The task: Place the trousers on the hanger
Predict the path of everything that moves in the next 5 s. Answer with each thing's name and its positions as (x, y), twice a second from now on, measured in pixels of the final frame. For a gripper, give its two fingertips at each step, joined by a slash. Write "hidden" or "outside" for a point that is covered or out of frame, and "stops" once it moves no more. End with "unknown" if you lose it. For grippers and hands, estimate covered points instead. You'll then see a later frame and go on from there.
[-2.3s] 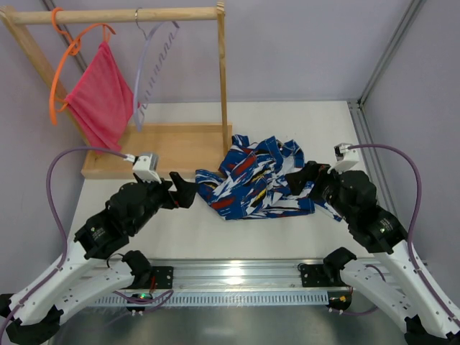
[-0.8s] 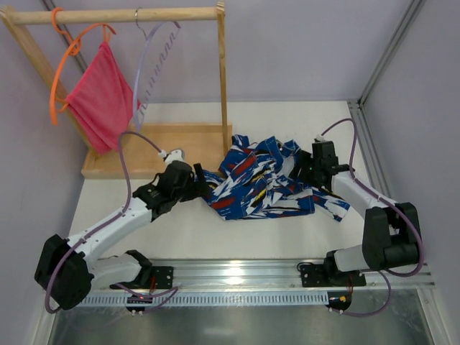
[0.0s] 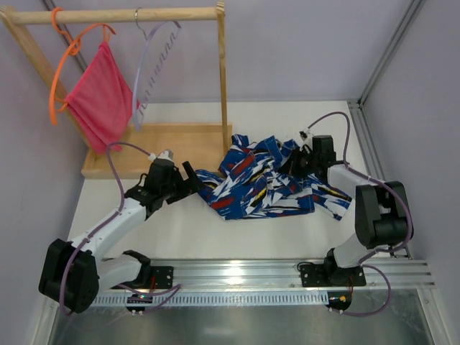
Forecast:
blue patterned trousers: (264, 181) (264, 184) (266, 188) (268, 188) (269, 188) (269, 188) (269, 188) (269, 188) (268, 188) (266, 192) (264, 206)
robot's left gripper: (184, 194)/(203, 185) (185, 196)/(204, 186) (184, 192)/(203, 182) (188, 192)/(206, 183) (191, 174)/(210, 165) (192, 175)/(211, 167) (201, 173)/(219, 166) (207, 169)/(225, 162) (200, 171)/(218, 164) (198, 171)/(217, 164) (215, 170)/(231, 159)
robot's right gripper: (279, 171)/(279, 171) (292, 198)/(292, 198) (302, 205)/(306, 208) (297, 164)/(312, 172) (299, 158)/(313, 165) (297, 147)/(297, 147) (298, 144)/(311, 145) (300, 153)/(312, 159) (294, 152)/(294, 152) (280, 164)/(280, 164) (280, 206)/(280, 206)

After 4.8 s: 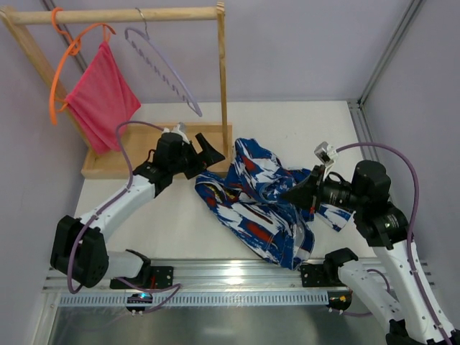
blue patterned trousers: (264, 203) (263, 209) (264, 210) (264, 211) (264, 211) (265, 209) (252, 193) (261, 192) (292, 199) (299, 200) (299, 200)
lilac hanger: (160, 65) (156, 66) (154, 67) (152, 68) (154, 68) (156, 67) (148, 67) (143, 65) (140, 67) (146, 64) (139, 64)
robot's left gripper: (207, 169)/(224, 158) (234, 175)/(249, 161) (245, 169)/(258, 155) (237, 163)/(252, 149) (243, 163)/(257, 151) (250, 154)/(250, 154) (197, 153)/(197, 153) (178, 164)/(179, 164) (196, 175)/(217, 167) (198, 176)/(215, 167) (208, 175)/(222, 169)
robot's right gripper: (280, 194)/(280, 194) (281, 216)/(281, 216) (281, 221)/(281, 221) (283, 222)/(283, 222) (283, 222)/(283, 222) (292, 208)/(292, 208) (297, 145)/(298, 145) (305, 139)/(305, 139) (369, 161)/(369, 161) (362, 163)/(362, 163) (353, 160)/(354, 160)

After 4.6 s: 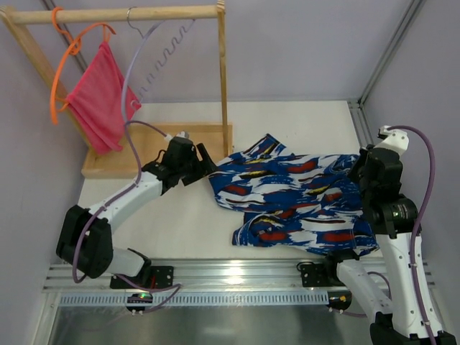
blue patterned trousers: (299, 200) (299, 200) (283, 181) (281, 189) (284, 208) (284, 214) (283, 214) (281, 214) (277, 214) stops
lilac hanger: (149, 62) (135, 65) (134, 65) (139, 63) (142, 63) (141, 65) (140, 66) (141, 66) (143, 66) stops
robot's left gripper: (201, 177)/(217, 169) (212, 175)/(220, 171) (200, 157)/(201, 156) (137, 140)/(137, 140) (190, 197)/(203, 193) (148, 185)/(160, 174) (134, 206)/(141, 193) (132, 222)/(134, 215) (120, 232)/(121, 226) (110, 222)/(112, 205) (113, 220)/(115, 203)
robot's right gripper: (358, 162)/(358, 162) (353, 160)/(354, 160) (361, 155)/(361, 155) (387, 144)/(387, 144) (374, 159)/(375, 159) (376, 164)/(376, 164) (381, 173)/(381, 173) (381, 170)/(381, 171) (380, 170)/(380, 170) (377, 169)/(378, 170) (371, 168)/(371, 168)

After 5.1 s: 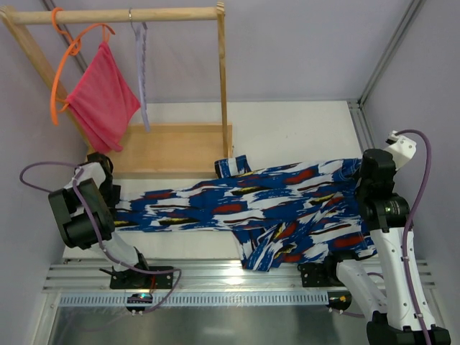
blue patterned trousers: (275, 214) (275, 214) (275, 214) (276, 213) (287, 209) (311, 216) (292, 216) (290, 215) (290, 215) (286, 214) (279, 212)
lilac hanger: (142, 68) (148, 68) stops
robot's left gripper: (114, 220)/(117, 204) (116, 209)/(116, 207) (107, 208)/(107, 208) (97, 200)/(97, 200) (65, 190)/(65, 190) (61, 184)/(61, 183) (120, 217)/(124, 201) (132, 211)/(136, 196) (139, 213)/(143, 199) (138, 210)/(139, 209) (96, 184)/(97, 184)
robot's right gripper: (371, 168)/(371, 168) (369, 167)/(370, 167) (368, 166)/(368, 166) (373, 159)/(373, 159) (387, 155)/(387, 155) (413, 155)/(413, 155) (367, 162)/(367, 163) (359, 160)/(359, 160) (355, 160)/(355, 160) (354, 160)/(354, 160) (379, 162)/(379, 163)

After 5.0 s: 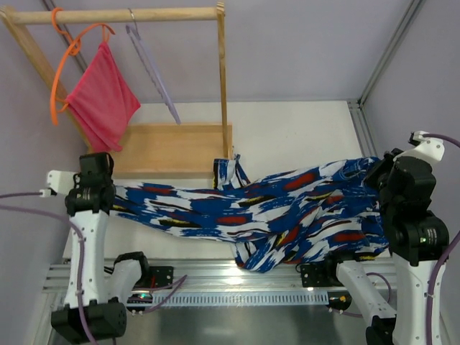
blue patterned trousers: (279, 213) (277, 201) (277, 192) (278, 193) (276, 193) (276, 194) (277, 194) (277, 194) (277, 196) (277, 207) (279, 214)
robot's left gripper: (101, 185)/(101, 185) (69, 181)/(69, 180) (91, 168)/(91, 167) (104, 159)/(105, 159) (106, 151)/(106, 151) (113, 150)/(117, 139) (123, 170)/(132, 156) (140, 195)/(149, 181) (145, 197)/(154, 184) (157, 200)/(168, 188) (157, 205)/(169, 192)
robot's right gripper: (377, 163)/(377, 163) (409, 164)/(409, 164) (388, 144)/(388, 144) (386, 151)/(386, 151) (371, 138)/(380, 145) (298, 142)/(309, 143) (240, 205)/(248, 200) (227, 223)/(236, 216) (229, 221)/(229, 221) (216, 239)/(216, 239) (211, 231)/(216, 224)

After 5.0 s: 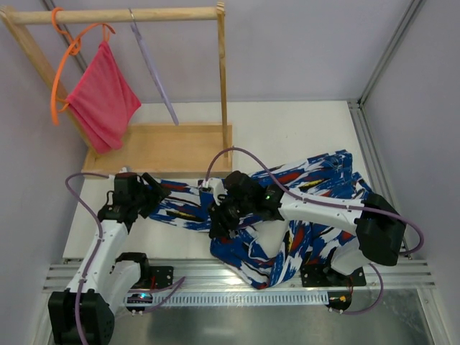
blue patterned trousers: (279, 214) (277, 214) (277, 214) (276, 214) (276, 214) (277, 214) (277, 213) (273, 208) (270, 202) (266, 195) (266, 193)
robot's left gripper: (157, 205)/(169, 192) (128, 211)/(137, 193) (124, 215)/(128, 207) (125, 207)/(125, 207) (117, 185)/(117, 185) (123, 186)/(123, 186) (124, 185)/(124, 185) (122, 180)/(122, 180) (110, 165)/(110, 165) (108, 153)/(108, 153) (122, 176)/(129, 165)
robot's right gripper: (211, 235)/(214, 229) (213, 183)/(225, 175) (214, 188)/(224, 180) (219, 184)/(219, 184) (224, 177)/(234, 170) (254, 159)/(266, 157) (252, 174)/(262, 169) (262, 175)/(262, 175) (268, 152)/(268, 152) (272, 143)/(273, 143) (267, 144)/(275, 142)

